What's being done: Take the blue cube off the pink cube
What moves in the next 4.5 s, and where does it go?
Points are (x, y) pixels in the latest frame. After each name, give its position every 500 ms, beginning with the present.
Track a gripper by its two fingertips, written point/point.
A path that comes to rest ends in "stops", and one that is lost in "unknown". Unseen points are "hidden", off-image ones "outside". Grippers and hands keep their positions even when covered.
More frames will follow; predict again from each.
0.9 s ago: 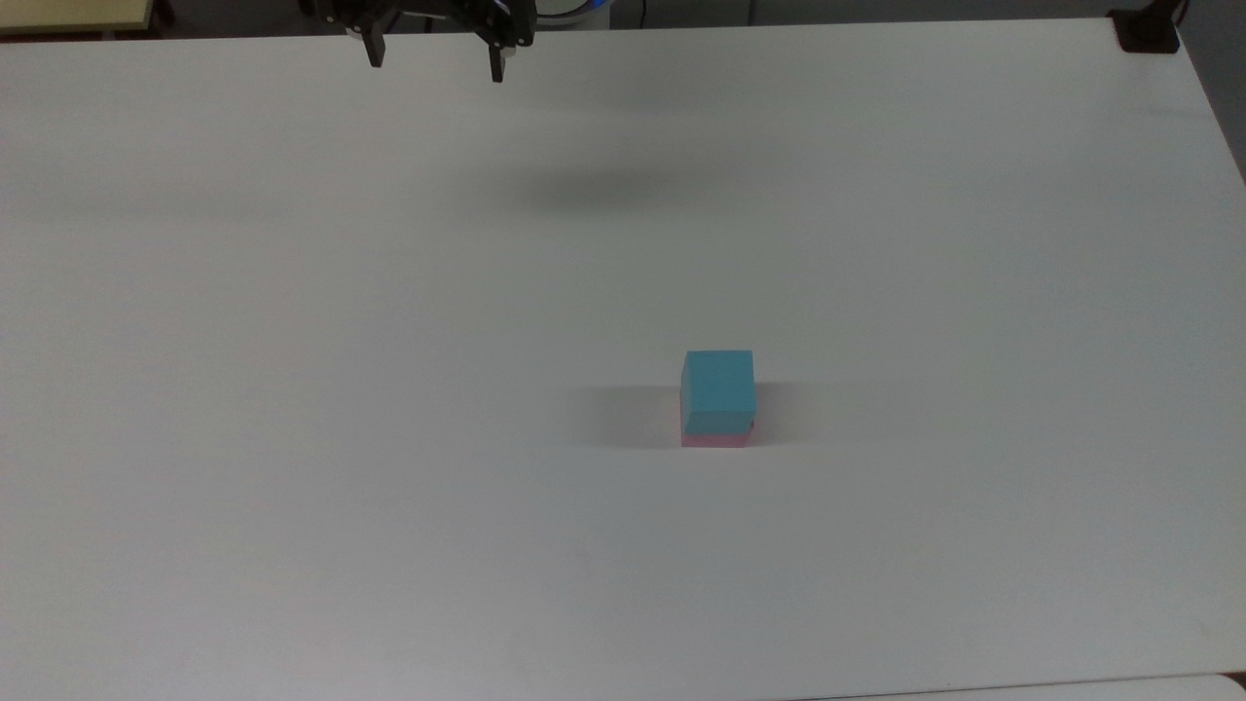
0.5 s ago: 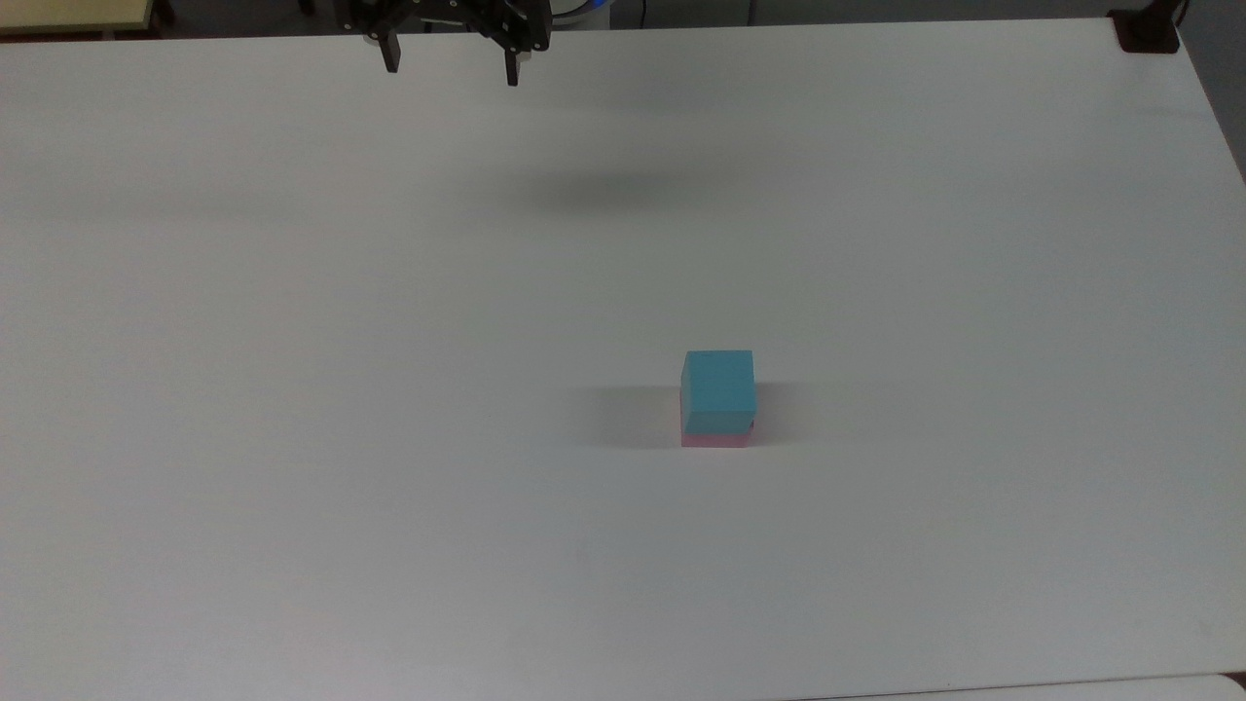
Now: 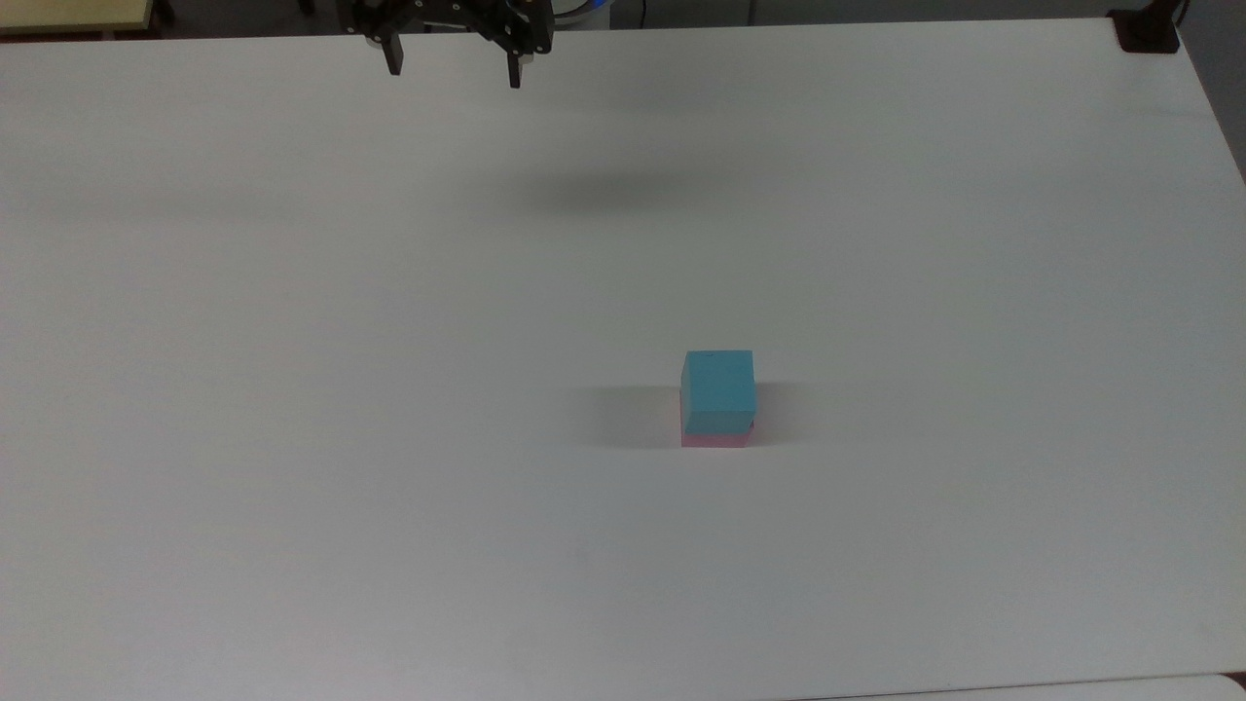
blue cube: (718, 391) (718, 391) (718, 391) (718, 391) (718, 391) (722, 386) (461, 338) (207, 322) (169, 397) (168, 422)
gripper: (403, 75)/(510, 87) (509, 148)/(613, 149) (586, 289)/(689, 290) (658, 344)/(754, 343) (671, 398)/(764, 402) (697, 403)/(755, 405) (463, 341)/(531, 344) (159, 322)/(223, 327) (127, 413)/(184, 422) (132, 433)/(197, 444)

